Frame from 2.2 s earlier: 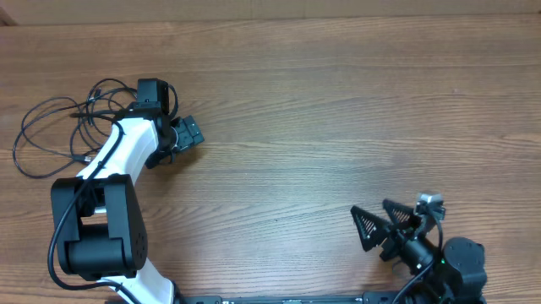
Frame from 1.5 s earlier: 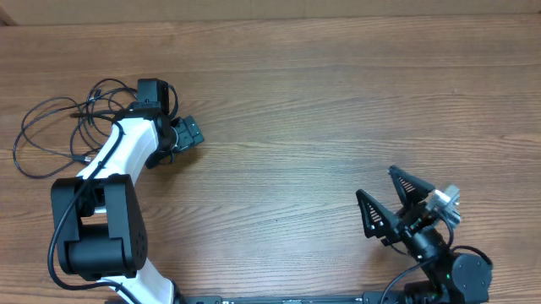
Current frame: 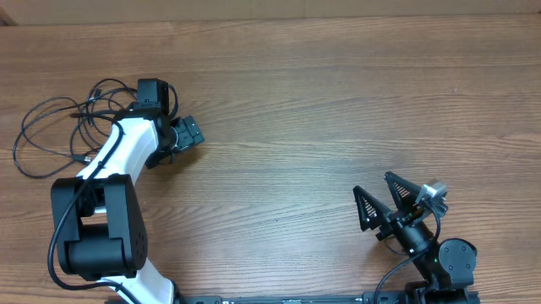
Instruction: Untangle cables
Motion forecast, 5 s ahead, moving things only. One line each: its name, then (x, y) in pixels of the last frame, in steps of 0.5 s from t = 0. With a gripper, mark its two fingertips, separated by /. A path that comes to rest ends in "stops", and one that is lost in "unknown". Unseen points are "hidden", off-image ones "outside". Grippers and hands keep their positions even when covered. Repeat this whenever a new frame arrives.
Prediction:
robot's left gripper: (162, 157)/(195, 138) (162, 157)/(195, 138) (162, 157)/(195, 138) (163, 156)/(196, 138) (177, 133)/(214, 118) (157, 113)/(200, 97) (162, 117)/(204, 101) (167, 159)/(207, 148) (158, 185)/(198, 179) (158, 181)/(197, 179) (146, 166)/(187, 172)
robot's right gripper: (358, 189)/(386, 175) (373, 177)/(408, 170) stops

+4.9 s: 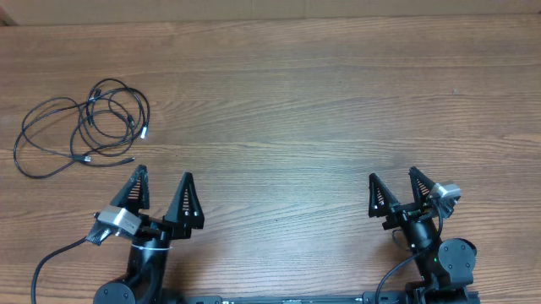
robot's left gripper: (145, 166)/(186, 172) (164, 171)/(202, 173) (172, 181)/(208, 179) (166, 180)/(204, 178) (157, 177)/(203, 180) stops

